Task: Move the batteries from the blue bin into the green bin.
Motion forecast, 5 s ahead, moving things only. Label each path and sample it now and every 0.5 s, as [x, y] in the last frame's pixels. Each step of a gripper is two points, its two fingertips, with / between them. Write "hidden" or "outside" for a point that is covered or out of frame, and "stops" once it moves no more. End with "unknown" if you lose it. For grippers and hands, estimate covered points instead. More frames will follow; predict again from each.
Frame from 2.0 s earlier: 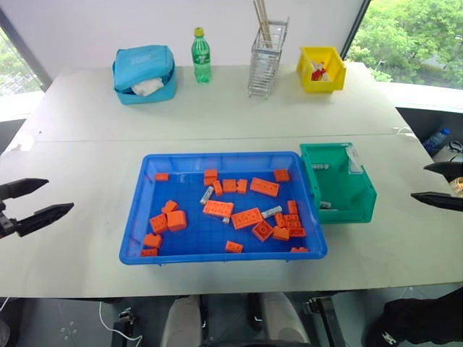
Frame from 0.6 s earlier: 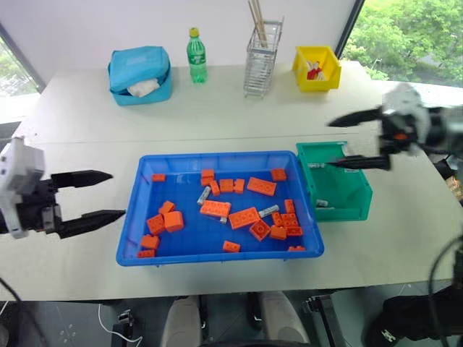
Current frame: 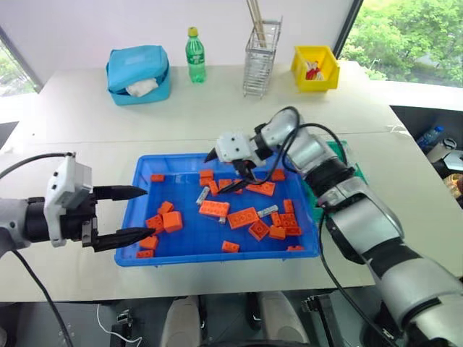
grey battery: [203, 196] [202, 195] [203, 194] [205, 192] [206, 191] [204, 192] [199, 196] [197, 197] [191, 201] [235, 194] [309, 178]
long orange brick: [214, 209] [211, 213] [210, 214] stops
left gripper: [148, 192]/[156, 230] [153, 192]/[165, 228] [154, 188]/[166, 224] [154, 185]/[167, 221] [157, 182]/[169, 218] [164, 176]/[177, 213] [162, 182]/[173, 218] [158, 190]/[166, 225] [159, 185]/[168, 221] [168, 182]/[176, 218] [180, 177]/[187, 213]
right gripper: [204, 161]/[218, 192] [192, 173]/[206, 203] [194, 172]/[205, 197] [196, 170]/[203, 191] [199, 173]/[207, 193] [204, 182]/[210, 201] [207, 185]/[210, 202] [196, 190]/[202, 206] [197, 195]/[200, 204] [243, 191]/[243, 199] [317, 179]/[313, 187]

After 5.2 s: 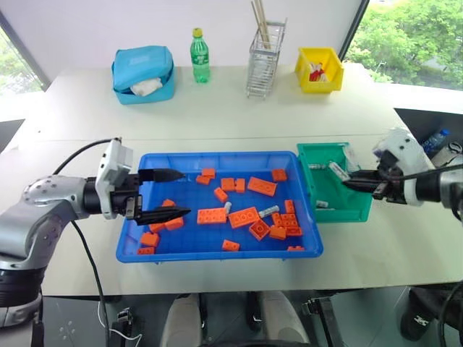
grey battery: [339, 171] [337, 199] [338, 202] hidden hidden [337, 202] [336, 202] [337, 202] [339, 202] [338, 201] [331, 202]
grey battery: [226, 210] [228, 210] [228, 210] [227, 210] [235, 201] [287, 183] [347, 176] hidden hidden hidden hidden
blue bin: [220, 206] [221, 206] [222, 206] [221, 206] [221, 206] [220, 206] [220, 207] [221, 207] [222, 207] [217, 206] [210, 207]
long orange brick: [212, 216] [213, 216] [213, 216] [212, 216] [212, 214] [211, 210] [210, 210] [211, 210] [213, 210] [208, 210] [201, 210]
long orange brick: [244, 218] [245, 218] [245, 218] [245, 218] [249, 218] [254, 218] [253, 218] [254, 218] [256, 218] [251, 218] [244, 218]
small orange brick: [221, 194] [222, 194] [222, 194] [221, 194] [221, 194] [220, 194] [219, 194] [220, 194] [222, 194] [217, 193] [211, 194]
left gripper: [184, 175]/[191, 210] [182, 177]/[188, 213] [180, 182]/[186, 218] [181, 184]/[187, 222] [184, 179]/[189, 217] [192, 175]/[197, 211] [199, 174]/[204, 210] [198, 175]/[203, 212] [194, 177]/[200, 214] [194, 172]/[200, 210] [196, 168]/[203, 206]
right gripper: [347, 175]/[341, 183] [291, 177]/[283, 197] [241, 186]/[236, 213] [231, 199]/[222, 227] [234, 193]/[226, 218] [287, 175]/[277, 193] [328, 158]/[318, 180] [295, 156]/[294, 184] [282, 187]/[285, 204] [275, 195]/[279, 208] [266, 202]/[270, 213]

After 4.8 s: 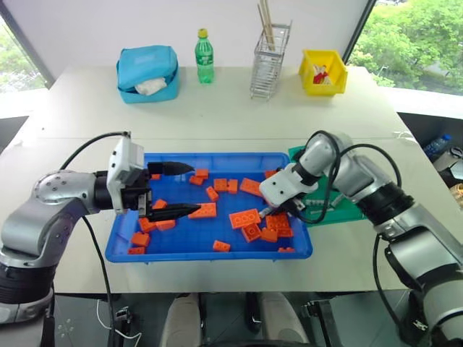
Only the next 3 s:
grey battery: [336, 200] [324, 205] [328, 200] stops
grey battery: [267, 211] [265, 210] [267, 210] [266, 210] [257, 208] [317, 176] [329, 176]
green bin: [330, 183] [328, 181] [338, 184] stops
long orange brick: [245, 218] [243, 218] [245, 218] [245, 218] [236, 220] stops
left gripper: [195, 168]/[201, 207] [198, 168]/[205, 205] [201, 166]/[208, 204] [202, 165]/[208, 202] [199, 167]/[205, 203] [200, 163]/[205, 200] [184, 157]/[189, 192]
right gripper: [267, 202]/[271, 213] [265, 203]/[270, 213] [268, 202]/[273, 210] [267, 203]/[271, 210] [258, 202]/[261, 210] [322, 173]/[317, 182] [368, 156]/[360, 177]

